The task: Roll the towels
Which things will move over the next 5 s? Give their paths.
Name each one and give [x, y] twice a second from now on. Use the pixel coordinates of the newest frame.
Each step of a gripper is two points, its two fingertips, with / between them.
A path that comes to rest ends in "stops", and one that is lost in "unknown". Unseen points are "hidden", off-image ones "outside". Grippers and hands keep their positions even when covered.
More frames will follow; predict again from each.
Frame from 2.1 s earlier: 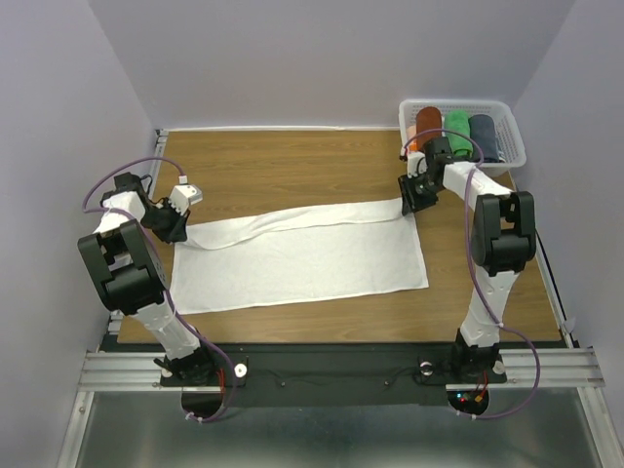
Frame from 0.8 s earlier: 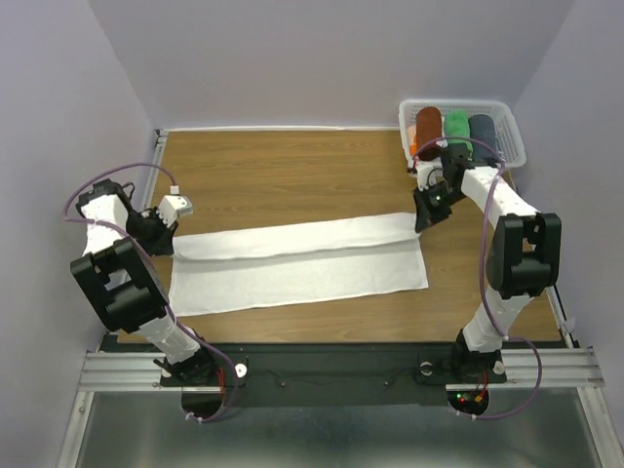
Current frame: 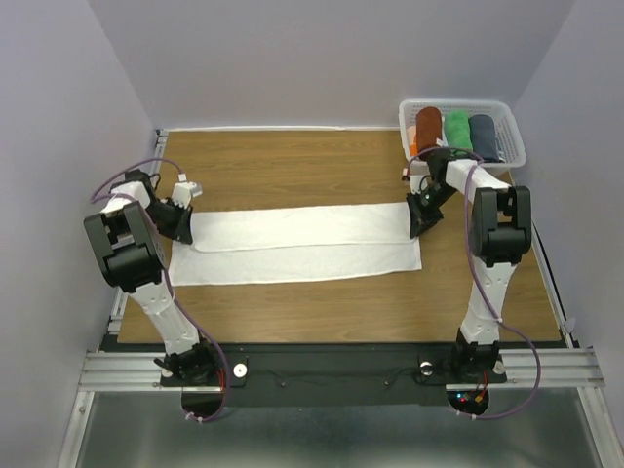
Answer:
white towel: [295, 245] [300, 230] [300, 235] [298, 240] [296, 241] [294, 242] [294, 242] [294, 242] [295, 242] [301, 244] [303, 244]
robot's left gripper: [190, 241]/[191, 241] [186, 219]/[186, 219] [174, 233]/[174, 233] [177, 253]/[177, 253] [167, 237]/[167, 238] [171, 257]/[172, 257] [167, 252]/[175, 261] [160, 211]/[182, 228] [182, 222]/[196, 225] [179, 186]/[201, 191] [175, 183]/[203, 195]
robot's right gripper: [415, 237]/[415, 237] [419, 223]/[419, 223] [425, 224]/[425, 224] [422, 246]/[422, 246] [423, 233]/[423, 233] [418, 255]/[418, 255] [413, 254]/[424, 253] [412, 218]/[420, 215] [397, 240]/[404, 237] [399, 262]/[406, 258] [408, 250]/[416, 247]

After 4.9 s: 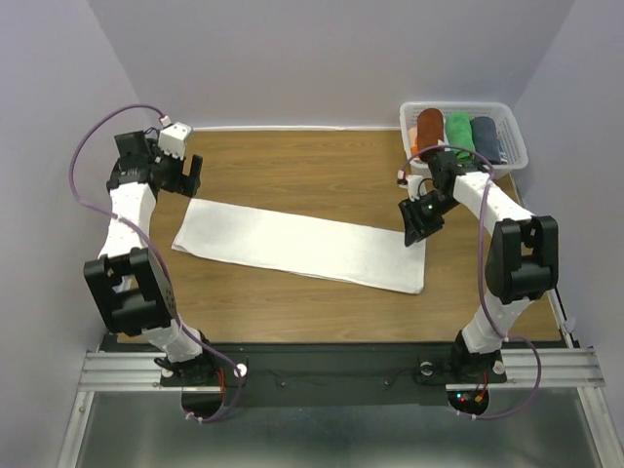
white towel: [302, 246] [305, 237] [306, 231] [306, 231] [306, 231] [319, 233] [312, 233] [298, 233] [286, 233] [278, 232] [277, 233]
robot's left gripper: [172, 172]/[200, 183] [184, 210]/[210, 220] [187, 201]/[215, 210] [186, 198]/[215, 206] [186, 197]/[215, 205] [187, 200]/[215, 208] [190, 203]/[218, 211] [195, 208]/[222, 213] stops
robot's right gripper: [405, 246]/[414, 242] [414, 238]/[420, 235] [421, 218]/[439, 216] [417, 232]/[432, 234] [415, 232]/[415, 232] [441, 234]/[441, 234] [409, 223]/[409, 223] [358, 224]/[358, 224] [328, 227]/[328, 227] [317, 226]/[317, 226] [313, 235]/[313, 235]

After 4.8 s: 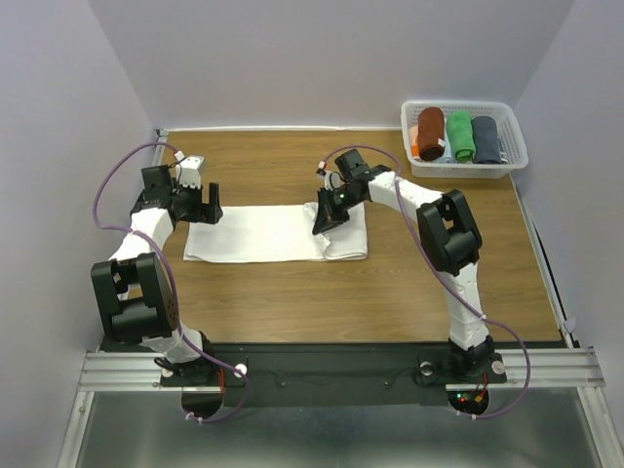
white towel: [277, 233] [277, 233] [277, 233] [278, 231] [279, 227] [301, 224] [310, 223] [307, 224] [306, 224] [306, 225] [307, 232]
robot's left gripper: [194, 208]/[222, 213] [195, 211]/[222, 215] [195, 213]/[222, 219] [198, 237]/[217, 244] [204, 219]/[218, 223] [260, 160]/[280, 173] [252, 149]/[274, 165] [257, 203]/[273, 228] [295, 279]/[293, 302] [311, 287]/[309, 302] [309, 309]/[309, 309]
robot's right gripper: [314, 233]/[314, 233] [311, 232]/[311, 232] [301, 229]/[315, 230] [345, 204]/[349, 202] [356, 238]/[357, 238] [322, 291]/[325, 288] [332, 267]/[334, 265] [324, 278]/[327, 277] [311, 252]/[313, 251] [310, 258]/[313, 258] [312, 271]/[314, 271]

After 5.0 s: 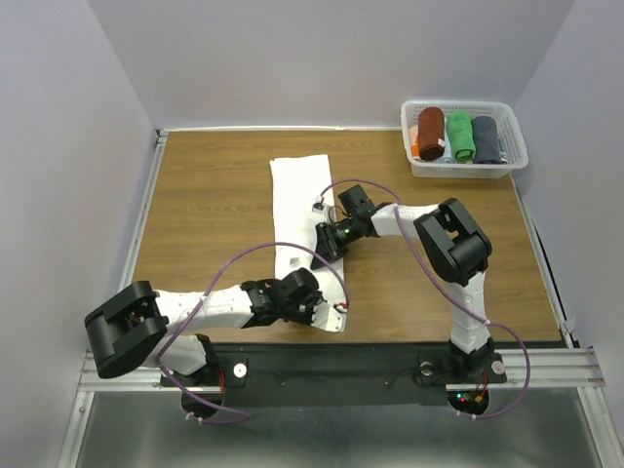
white towel: [307, 231] [307, 239] [306, 231] [303, 216] [302, 214] [300, 214] [299, 214] [299, 214] [300, 214] [303, 215] [309, 221]
robot's left gripper: [309, 306]/[309, 306] [308, 307]/[308, 307] [307, 274]/[307, 274] [303, 251]/[303, 251] [301, 250]/[301, 250] [280, 233]/[283, 251] [247, 216]/[253, 245] [277, 251]/[277, 283] [293, 252]/[291, 277] [296, 260]/[295, 263] [309, 274]/[309, 277]
robot's right gripper: [312, 268]/[314, 268] [311, 259]/[314, 258] [331, 221]/[340, 218] [338, 227]/[344, 225] [318, 253]/[321, 252] [321, 263]/[325, 263] [321, 263]/[325, 262] [322, 263]/[326, 263] [322, 263]/[326, 263] [323, 263]/[326, 263] [347, 237]/[361, 230]

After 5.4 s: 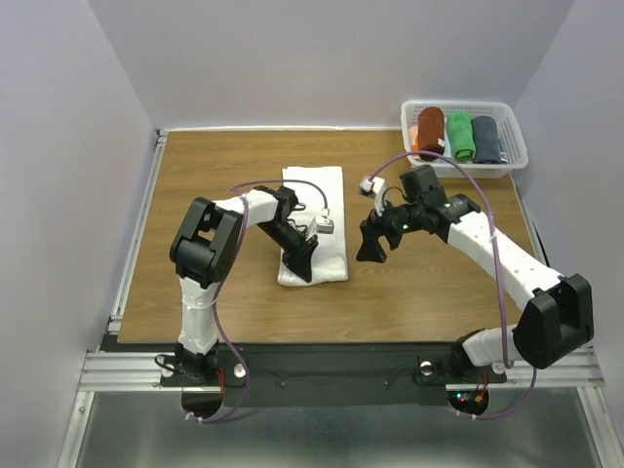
white towel: [313, 226] [312, 229] [312, 229] [314, 235] [314, 241] [314, 244] [314, 243] [314, 242] [314, 240] [315, 237] [316, 233]
robot's left gripper: [312, 280]/[312, 281] [314, 281]/[315, 282] [313, 281]/[314, 281] [295, 264]/[298, 268] [234, 208]/[251, 228] [258, 232]/[270, 262] [308, 285]/[301, 309] [307, 285]/[304, 297] [309, 289]/[309, 289] [313, 283]/[313, 283] [312, 277]/[312, 277]
robot's right gripper: [356, 257]/[366, 236] [333, 282]/[338, 259] [324, 280]/[325, 279] [323, 291]/[323, 290] [325, 298]/[325, 298] [322, 297]/[322, 297] [321, 296]/[321, 296] [321, 294]/[321, 294] [327, 268]/[331, 272] [366, 215]/[373, 211] [349, 259]/[354, 243]

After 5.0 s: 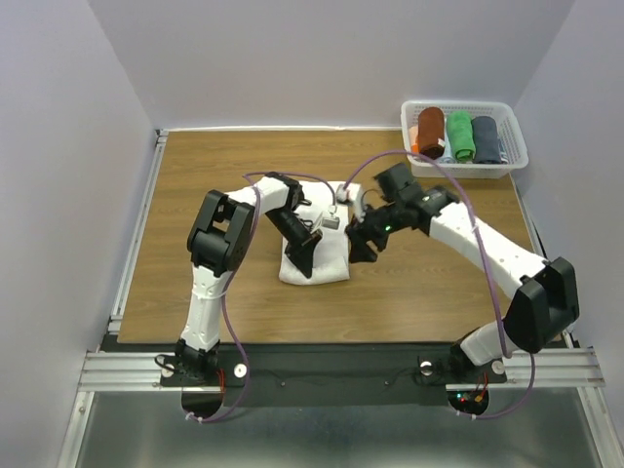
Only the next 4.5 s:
white towel: [316, 233] [315, 233] [311, 233] [303, 235] [299, 245] stops
robot's left gripper: [312, 277]/[312, 277] [312, 275]/[312, 276] [305, 269]/[305, 274] [265, 242]/[270, 257] [248, 229]/[257, 261] [291, 269]/[287, 301] [292, 285]/[291, 290] [289, 284]/[289, 291] [292, 281]/[292, 286] [292, 279]/[292, 281]
robot's right gripper: [349, 260]/[354, 243] [323, 283]/[325, 261] [325, 275]/[325, 272] [320, 278]/[320, 275] [310, 287]/[311, 286] [309, 290]/[310, 291] [310, 287]/[314, 288] [326, 247]/[335, 247] [350, 227]/[359, 214] [306, 277]/[311, 250]

